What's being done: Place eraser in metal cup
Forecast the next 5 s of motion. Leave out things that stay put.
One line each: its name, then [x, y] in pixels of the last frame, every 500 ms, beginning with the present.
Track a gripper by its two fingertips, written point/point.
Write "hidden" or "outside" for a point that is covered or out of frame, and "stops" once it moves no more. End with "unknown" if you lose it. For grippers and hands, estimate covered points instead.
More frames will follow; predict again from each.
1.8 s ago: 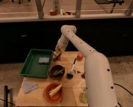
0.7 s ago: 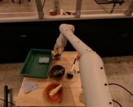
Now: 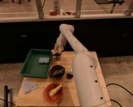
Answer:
robot's right gripper: [57, 53]/[57, 52] [58, 53]/[57, 53] [59, 55]/[55, 51] [61, 57]/[55, 48] stops

